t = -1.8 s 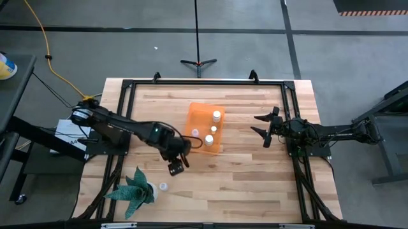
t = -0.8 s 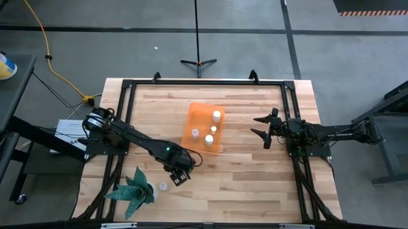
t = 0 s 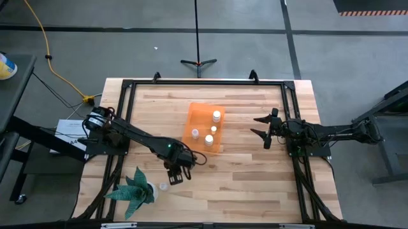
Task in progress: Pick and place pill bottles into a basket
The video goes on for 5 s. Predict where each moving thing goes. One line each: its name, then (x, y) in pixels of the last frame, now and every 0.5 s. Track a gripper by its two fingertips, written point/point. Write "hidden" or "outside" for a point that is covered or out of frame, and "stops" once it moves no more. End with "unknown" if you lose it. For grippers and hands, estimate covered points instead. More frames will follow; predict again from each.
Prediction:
robot's left gripper: (174, 167)/(175, 173) (186, 146)/(186, 153) (192, 136)/(193, 143) (190, 137)/(190, 146) (168, 149)/(171, 158) (164, 172)/(170, 181) (164, 180)/(170, 190) (159, 181)/(164, 191) (160, 181)/(162, 191) (170, 187)/(164, 197) (170, 189)/(162, 197)

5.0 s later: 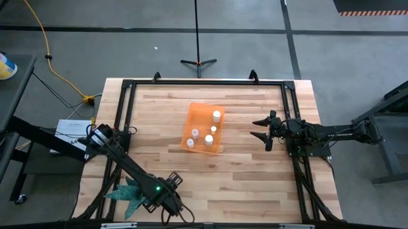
small white pill bottle: hidden hidden hidden hidden hidden hidden hidden (219, 122) (214, 120) (209, 118) (204, 117)
robot's left gripper: (170, 189)/(162, 197) (168, 192)/(159, 199) (169, 191)/(162, 199) (169, 191)/(163, 197) (188, 176)/(184, 183) (217, 156)/(215, 163) (227, 135)/(226, 143) (222, 119)/(221, 126) (215, 109)/(216, 116) (208, 111)/(210, 117) (206, 114)/(207, 120)

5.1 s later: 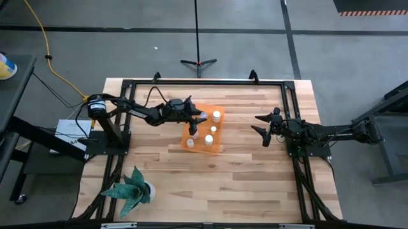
small white pill bottle: (203, 116) (202, 118) (201, 120) (200, 122) stops
robot's left gripper: (205, 114)/(207, 120) (204, 117)/(206, 123) (203, 118)/(204, 125) (203, 120)/(204, 126) (203, 119)/(204, 128) (205, 112)/(206, 124) (193, 125)/(193, 126) (171, 129)/(171, 130) (164, 131)/(164, 132) (162, 133)/(162, 134) (162, 134)/(162, 136)
robot's right gripper: (251, 126)/(254, 117) (251, 125)/(255, 117) (251, 125)/(254, 117) (251, 125)/(254, 117) (251, 126)/(254, 117) (251, 126)/(254, 117) (251, 126)/(254, 118) (251, 128)/(254, 119) (251, 130)/(253, 121) (253, 135)/(253, 125) (255, 133)/(255, 124)

